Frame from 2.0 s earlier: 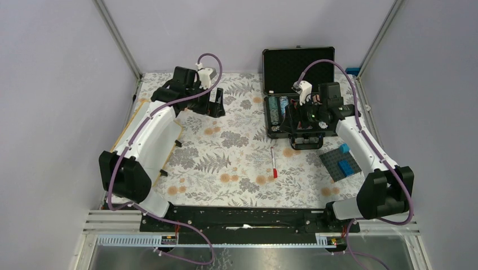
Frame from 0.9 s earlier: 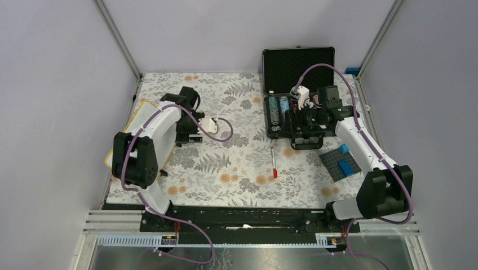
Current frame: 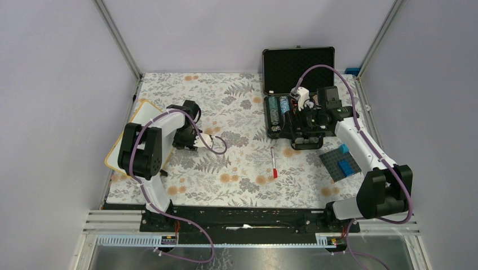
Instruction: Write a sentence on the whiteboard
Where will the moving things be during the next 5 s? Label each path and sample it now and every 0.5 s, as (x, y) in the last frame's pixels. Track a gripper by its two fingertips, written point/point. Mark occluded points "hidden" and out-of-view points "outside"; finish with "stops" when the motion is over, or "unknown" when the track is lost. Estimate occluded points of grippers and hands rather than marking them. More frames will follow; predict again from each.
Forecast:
yellow-framed whiteboard: (141, 145) (155, 144) (201, 142) (212, 150) stops
white marker pen: (273, 161) (273, 161) (273, 161) (273, 161) (273, 161) (273, 161) (273, 161) (273, 161) (275, 153) (278, 100) (273, 91)
red marker cap: (275, 173) (275, 173) (275, 173) (275, 173) (275, 173) (275, 173) (275, 173) (275, 173) (278, 165) (276, 116) (269, 104)
robot's left gripper: (182, 141)/(179, 149) (190, 144)/(189, 146) (230, 150)/(229, 152) (247, 156)/(240, 165) (256, 133)/(253, 150) (217, 78)/(235, 88) (194, 73)/(216, 69) (190, 74)/(212, 69) (194, 75)/(216, 72) (215, 72)/(233, 77) (254, 100)/(266, 106)
robot's right gripper: (279, 135)/(291, 126) (283, 136)/(295, 127) (292, 130)/(305, 123) (298, 128)/(311, 121) (288, 141)/(301, 131) (274, 154)/(287, 147) (269, 157)/(279, 153) (269, 157)/(275, 155) (270, 155)/(271, 154) (276, 91)/(276, 91) (274, 86)/(275, 86)

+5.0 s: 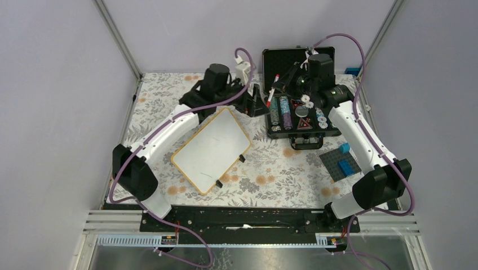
white marker pen: (273, 90) (272, 90) (268, 96) (262, 106) (259, 118) (258, 128) (255, 129) stops
robot's left gripper: (258, 104)/(270, 110) (264, 109)/(272, 115) (264, 110)/(265, 111) (251, 119)/(252, 120) (244, 131)/(244, 133) (246, 133)/(246, 135) (247, 133)/(247, 135) (246, 133)/(247, 135) (246, 131)/(246, 133) stops
robot's right gripper: (274, 85)/(274, 85) (273, 84)/(274, 85) (270, 89)/(272, 90) (264, 99)/(275, 103) (258, 115)/(261, 116) (255, 125)/(257, 124) (253, 129)/(256, 128) stops

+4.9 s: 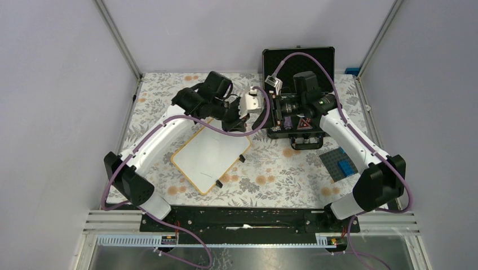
white marker pen: (252, 128) (252, 128) (253, 129) (253, 129) (253, 129) (253, 129) (255, 125) (259, 123) (264, 120) (269, 117) (270, 118)
red marker cap: hidden hidden hidden hidden hidden hidden (244, 127) (239, 130) (233, 133) (213, 124) (166, 120)
robot's left gripper: (246, 128)/(246, 130) (246, 129)/(247, 131) (247, 131)/(247, 133) (247, 134)/(247, 136) (246, 133)/(247, 135) (246, 132)/(247, 134) (238, 121)/(240, 132) (244, 124)/(245, 129) (241, 130)/(242, 131) (215, 129)/(216, 131) (163, 121)/(164, 122)
robot's right gripper: (252, 127)/(254, 126) (252, 127)/(254, 126) (253, 128)/(254, 127) (253, 128)/(254, 128) (252, 128)/(254, 128) (252, 128)/(254, 127) (256, 124)/(256, 124) (255, 123)/(256, 123) (258, 124)/(259, 124) (268, 116)/(269, 116) (270, 118)/(271, 118)

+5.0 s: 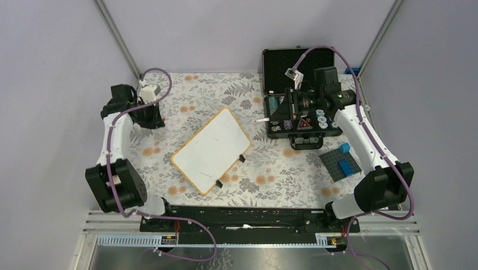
yellow-framed whiteboard: (212, 151) (212, 151) (212, 151) (212, 151) (212, 151) (212, 151) (212, 150) (219, 149) (234, 147) stops
white marker pen: (270, 119) (270, 119) (271, 121) (279, 117) (291, 113) (301, 111) (301, 111) (301, 111) (301, 112) (300, 113) (295, 109)
red marker cap: (163, 119) hidden (167, 146) (167, 146) (167, 146) (167, 146) (167, 146) (167, 146) (167, 146) (167, 146) hidden
robot's left gripper: (163, 125)/(164, 125) (169, 147)/(170, 147) (165, 146)/(171, 146) (152, 106)/(167, 111) (224, 144)/(223, 158) (225, 181)/(219, 193) (221, 182)/(219, 185) (227, 180)/(226, 182) (239, 182)/(238, 184) (256, 171)/(242, 188) (246, 140)/(249, 162)
robot's right gripper: (270, 118)/(271, 118) (270, 118)/(271, 118) (270, 120)/(271, 120) (272, 120)/(272, 120) (292, 111)/(292, 111) (301, 110)/(301, 110) (300, 111)/(301, 111) (300, 110)/(301, 110) (300, 112)/(301, 112) (300, 113)/(301, 113) (297, 108)/(297, 107)

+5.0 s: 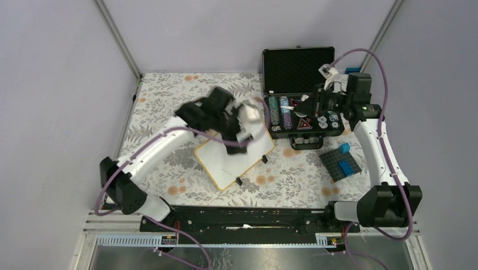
white marker pen: (294, 109) (253, 134) (241, 144) (242, 144) (235, 143) (223, 140) (217, 139) (215, 139) (215, 139) (215, 141) (217, 148)
robot's left gripper: (241, 131)/(247, 152) (175, 108)/(193, 112) (188, 135)/(200, 141) (207, 146)/(208, 147) (209, 134)/(212, 138) (197, 126)/(203, 132) (201, 131)/(205, 134) (203, 135)/(204, 135) stops
robot's right gripper: (294, 108)/(295, 108) (253, 134)/(254, 133) (240, 143)/(241, 141) (243, 144)/(243, 143) (237, 142)/(237, 140) (222, 142)/(222, 140) (217, 139)/(218, 138) (214, 139)/(215, 138) (214, 140)/(214, 138) (214, 142)/(215, 141) (217, 152)/(217, 151)

